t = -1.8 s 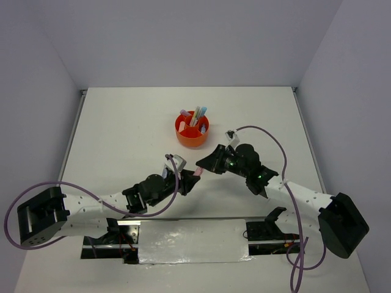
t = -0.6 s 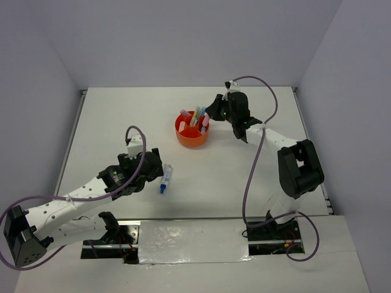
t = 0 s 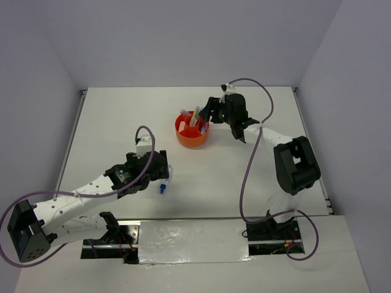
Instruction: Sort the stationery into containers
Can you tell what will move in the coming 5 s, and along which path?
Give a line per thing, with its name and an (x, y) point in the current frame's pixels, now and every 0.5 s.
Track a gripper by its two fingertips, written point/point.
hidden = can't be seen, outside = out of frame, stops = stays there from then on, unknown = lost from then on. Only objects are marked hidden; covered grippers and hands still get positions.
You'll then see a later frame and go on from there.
clear bottle with blue cap: (166, 178) (166, 178) (168, 179) (170, 180) (173, 181) (181, 178) (190, 174) (193, 171) (192, 169) (190, 167) (187, 167)
robot's left gripper: (143, 169)/(165, 167) (148, 175)/(169, 176) (151, 178)/(170, 179) (160, 180)/(168, 180) (168, 181)/(176, 183) (178, 182)/(184, 186) (171, 168)/(188, 176) (175, 168)/(188, 174) (177, 169)/(188, 174) (183, 172)/(187, 174) (178, 171)/(182, 174)
robot's right gripper: (200, 113)/(210, 113) (203, 111)/(214, 111) (206, 122)/(214, 122) (211, 132)/(219, 131) (195, 157)/(207, 154) (173, 174)/(180, 173) (181, 166)/(184, 167) (195, 157)/(197, 159) (195, 154)/(195, 156) (192, 150)/(191, 151) (188, 152)/(188, 154)

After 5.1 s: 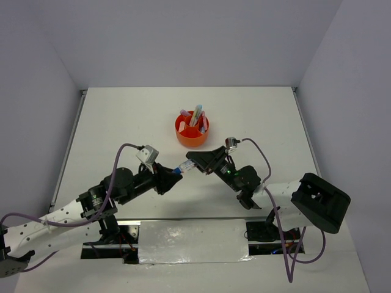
clear bottle with blue cap: (185, 167) (182, 167) (155, 214) (156, 221) (169, 220) hidden hidden (178, 200) (185, 198) (186, 195) (183, 181)
robot's left gripper: (177, 171)/(181, 174) (174, 164)/(179, 168) (169, 153)/(169, 153) (129, 173)/(151, 170) (112, 169)/(135, 161) (116, 168)/(139, 162) (132, 174)/(154, 172) (163, 177)/(179, 185) (176, 186)/(184, 200) (184, 194)/(186, 199) (177, 179)/(181, 184)
robot's right gripper: (187, 153)/(186, 154) (182, 158)/(183, 162) (181, 164)/(184, 166) (175, 159)/(187, 155) (168, 212)/(184, 204) (174, 224)/(185, 219) (181, 219)/(185, 216) (179, 205)/(180, 200) (189, 205)/(190, 199) (192, 201)/(192, 196) (193, 188)/(202, 166)

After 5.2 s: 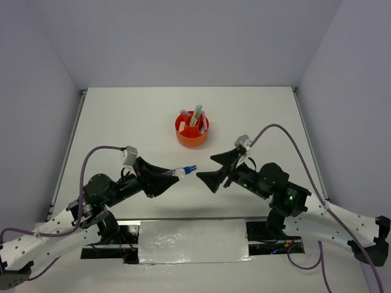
clear bottle with blue cap: (180, 172) (178, 167) (178, 164) (178, 162) (177, 160) (177, 160) (191, 146) (193, 131) (197, 127) (199, 127) (200, 129)
robot's left gripper: (176, 172)/(179, 177) (178, 166)/(179, 172) (176, 164)/(176, 170) (175, 165)/(175, 170) (173, 162)/(174, 167) (174, 163)/(174, 168) (159, 155)/(172, 155) (129, 165)/(151, 162) (116, 160)/(139, 156) (106, 159)/(129, 153) (106, 159)/(129, 154)
robot's right gripper: (196, 172)/(210, 157) (193, 155)/(198, 150) (184, 159)/(187, 153) (175, 159)/(177, 156) (171, 162)/(173, 158) (174, 161)/(176, 157) (192, 143)/(197, 140) (195, 123)/(202, 122) (197, 124)/(204, 122) (199, 123)/(206, 122) (200, 126)/(206, 125)

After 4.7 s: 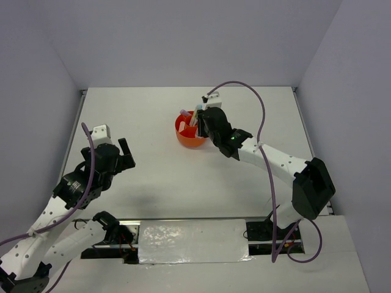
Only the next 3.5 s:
robot's left gripper: (106, 159)/(130, 154) (107, 159)/(130, 154) (109, 160)/(132, 155) (110, 160)/(133, 155) (111, 160)/(134, 156) (104, 160)/(127, 154) (91, 161)/(113, 152) (100, 160)/(122, 153)
robot's right gripper: (199, 124)/(206, 123) (199, 127)/(206, 125) (196, 124)/(202, 122) (193, 127)/(199, 125) (187, 131)/(200, 126) (205, 123)/(226, 118) (245, 156)/(267, 154) (248, 160)/(269, 159)

